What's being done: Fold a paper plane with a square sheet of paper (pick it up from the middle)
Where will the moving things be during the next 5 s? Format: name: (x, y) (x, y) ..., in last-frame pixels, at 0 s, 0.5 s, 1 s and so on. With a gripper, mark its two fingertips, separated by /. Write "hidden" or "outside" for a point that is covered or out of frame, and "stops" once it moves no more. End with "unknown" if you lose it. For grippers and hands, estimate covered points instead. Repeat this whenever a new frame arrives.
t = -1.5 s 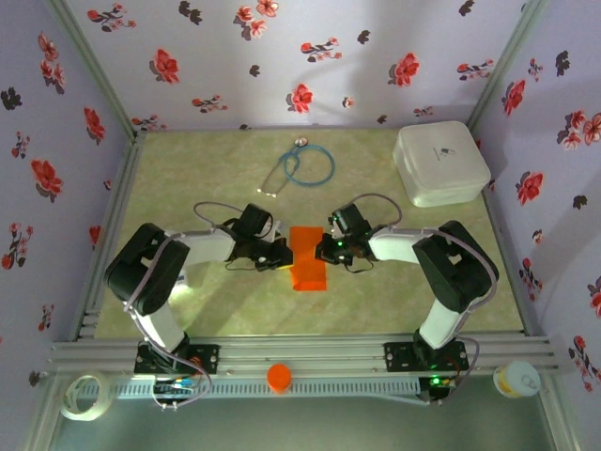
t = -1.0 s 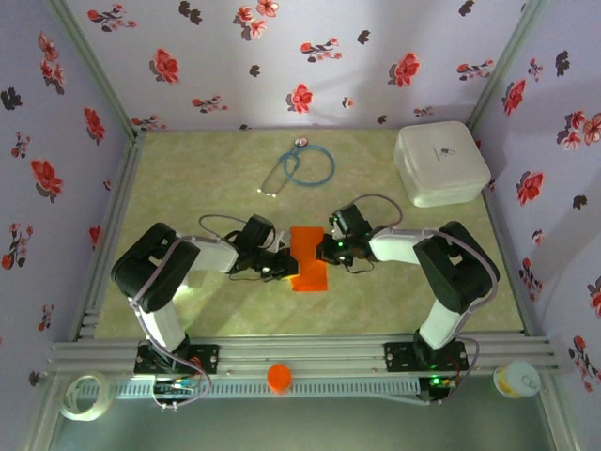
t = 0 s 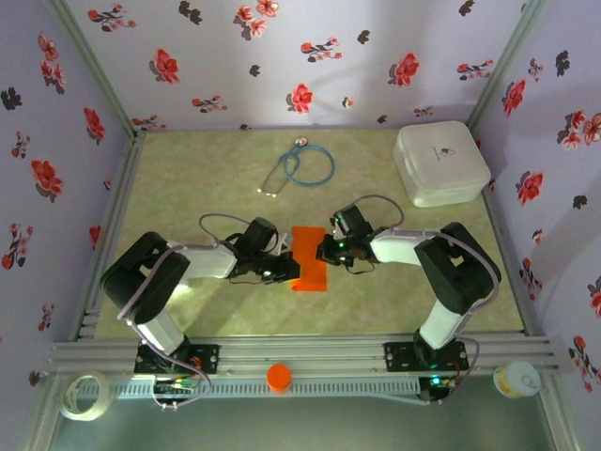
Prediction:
robot's left gripper: (302, 276)/(302, 276) (299, 283)/(299, 283) (295, 290)/(295, 290) (291, 285)/(291, 285) (288, 245)/(290, 244) (289, 243)/(291, 242) (286, 238)/(289, 236) (280, 230)/(283, 228) (271, 223)/(275, 220) (288, 236)/(291, 234) (286, 239)/(289, 237)
robot's right gripper: (319, 257)/(319, 257) (319, 258)/(320, 258) (319, 258)/(320, 258) (318, 257)/(319, 257) (310, 255)/(311, 255) (310, 255)/(311, 255) (310, 255)/(311, 255) (310, 255)/(310, 255) (308, 258)/(309, 258) (318, 252)/(324, 254) (321, 270)/(329, 274)

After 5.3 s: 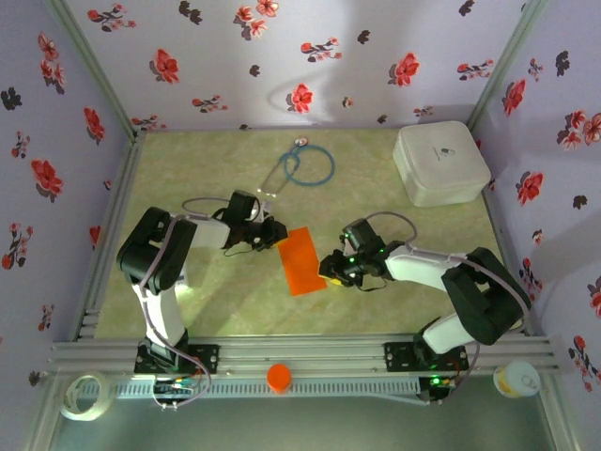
robot's right gripper: (320, 274)/(329, 278) (321, 280)/(329, 284) (321, 281)/(329, 285) (319, 285)/(329, 291) (319, 282)/(328, 288) (314, 272)/(323, 278) (319, 278)/(327, 284) (321, 281)/(329, 287) (320, 282)/(328, 287) (315, 276)/(323, 281) (301, 259)/(310, 264)

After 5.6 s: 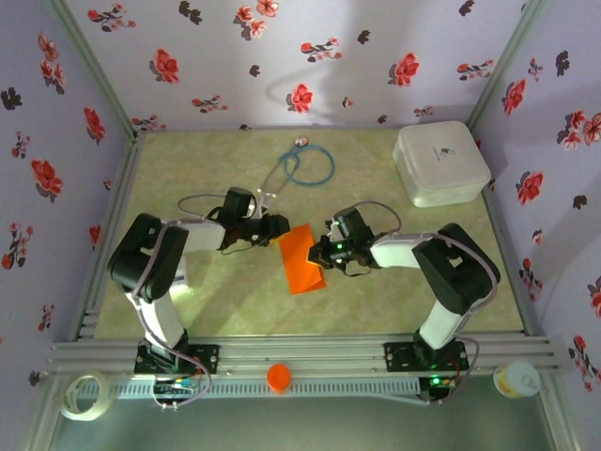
orange folded paper: (300, 258) (313, 257) (309, 259) (310, 258) (313, 256) stops
robot's left gripper: (285, 235)/(292, 230) (281, 227)/(289, 223) (289, 236)/(297, 237) (305, 256)/(315, 264) (315, 269)/(326, 286) (318, 265)/(327, 280) (321, 271)/(321, 271) (315, 261)/(315, 261) (312, 263)/(312, 263) stops
robot's right gripper: (308, 259)/(309, 259) (319, 256)/(319, 256) (314, 258)/(319, 261) (319, 252)/(319, 252) (322, 248)/(322, 249) (322, 249)/(323, 249) (322, 249)/(323, 250) (340, 246)/(342, 248) (323, 272)/(323, 273) (325, 277)/(326, 277) (330, 273)/(331, 273)

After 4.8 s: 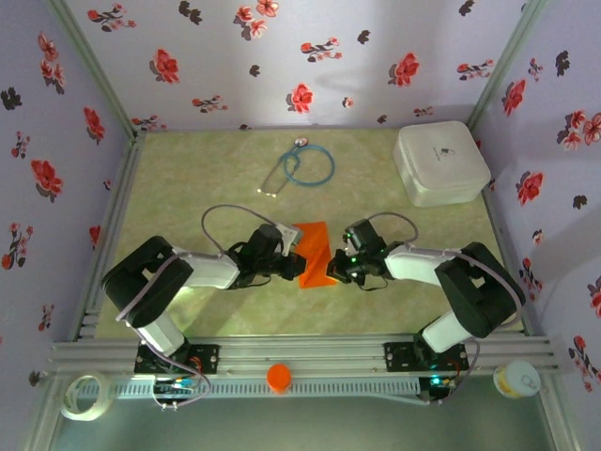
robot's right gripper: (329, 274)/(329, 274) (331, 273)/(331, 273) (331, 273)/(331, 273) (331, 273)/(331, 273) (331, 272)/(332, 272) (328, 270)/(328, 271) (329, 269)/(329, 269) (324, 258)/(324, 259) (327, 268)/(328, 268) stops

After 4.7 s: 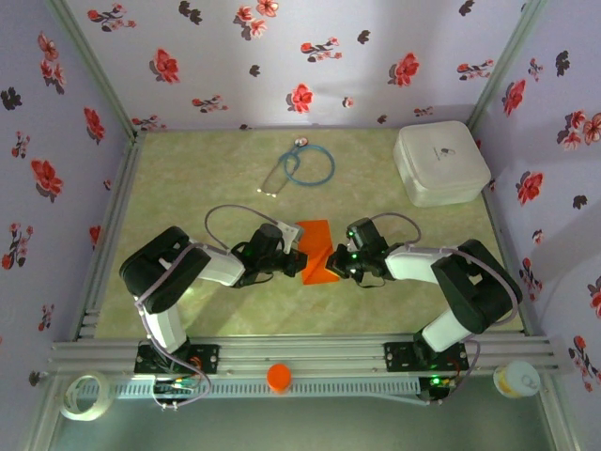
robot's right gripper: (327, 267)/(328, 268) (327, 268)/(328, 268) (327, 268)/(328, 268) (327, 268)/(328, 268) (327, 267)/(328, 268) (318, 256)/(318, 256) (314, 259)/(314, 259) (320, 251)/(321, 251) (326, 252)/(326, 252) (328, 246)/(329, 246) (338, 239)/(338, 240)

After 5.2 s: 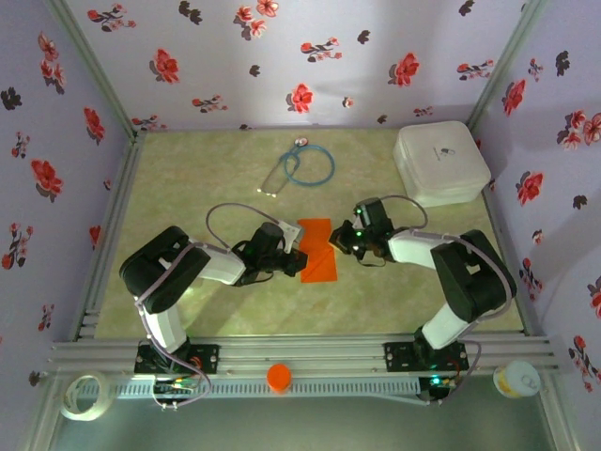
robot's left gripper: (308, 258)/(308, 258) (308, 258)/(308, 258) (298, 247)/(305, 249) (320, 264)/(321, 264) (320, 272)/(322, 272) (316, 273)/(318, 273) (312, 273)/(314, 273) (304, 278)/(306, 278) (302, 266)/(303, 266) (315, 263)/(316, 263) (311, 267)/(312, 267)
robot's right gripper: (330, 241)/(330, 242) (319, 254)/(320, 255) (319, 254)/(320, 254) (319, 253)/(320, 254) (320, 253)/(320, 253) (321, 252)/(321, 253) (321, 252)/(321, 253) (321, 252)/(321, 253) (321, 253)/(322, 254) (320, 256)/(321, 256) (319, 250)/(322, 252)

